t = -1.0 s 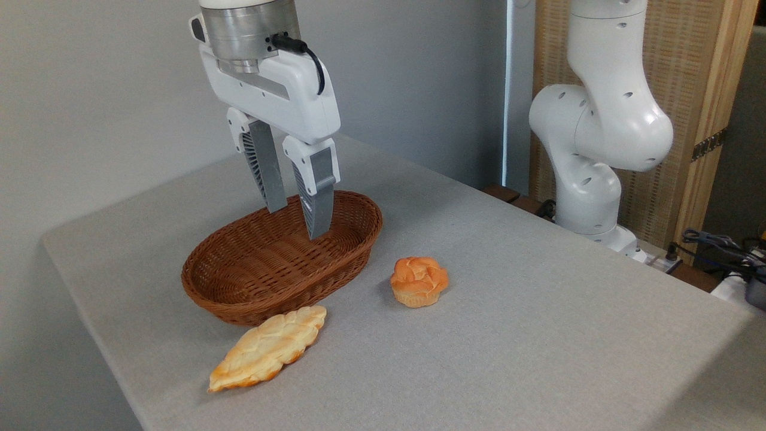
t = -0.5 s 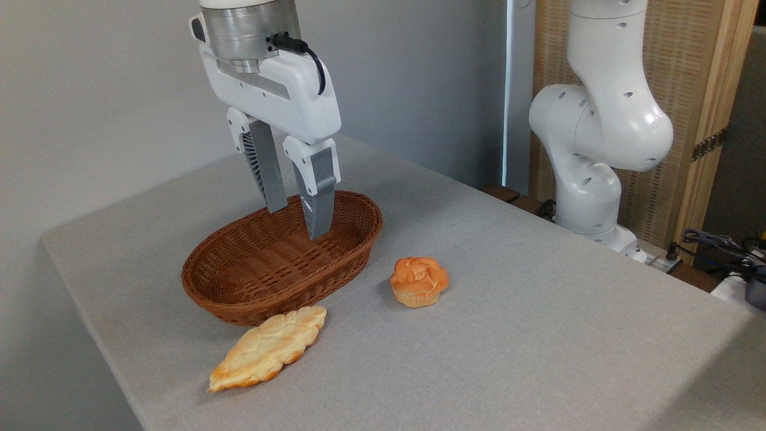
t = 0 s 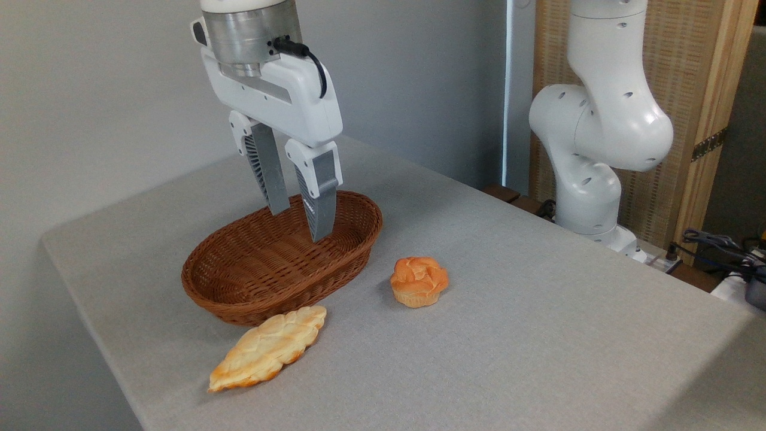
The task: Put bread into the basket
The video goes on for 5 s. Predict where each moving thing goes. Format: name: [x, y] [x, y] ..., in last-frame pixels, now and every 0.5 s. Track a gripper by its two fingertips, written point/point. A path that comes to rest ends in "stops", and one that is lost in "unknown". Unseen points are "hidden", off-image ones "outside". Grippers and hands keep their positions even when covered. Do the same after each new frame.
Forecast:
round orange bread bun: [419, 281] [419, 281] [419, 281] [419, 281] [419, 281] [413, 279] [399, 273] [345, 239] [285, 245] [279, 265] [279, 265]
robot gripper: [280, 211]/[322, 238] [356, 223]/[397, 250] [378, 241]/[417, 268] [401, 259]/[437, 285] [402, 268]/[437, 292] [399, 266]/[429, 287] [390, 260]/[411, 275] [338, 225]/[356, 238] [278, 233]/[295, 246] [252, 233]/[275, 253] [242, 225]/[269, 248]

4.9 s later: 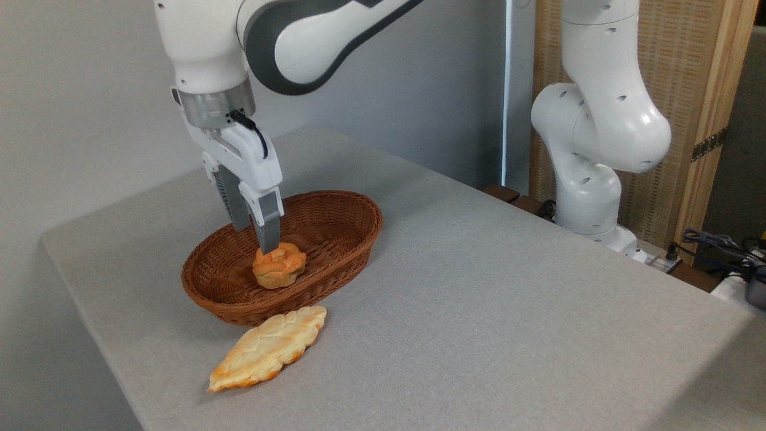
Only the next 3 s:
robot gripper: [243, 229]/[269, 250] [240, 213]/[268, 239] [244, 220]/[279, 248] [265, 221]/[302, 248] [275, 220]/[314, 248] [283, 220]/[321, 248] [287, 220]/[326, 248]

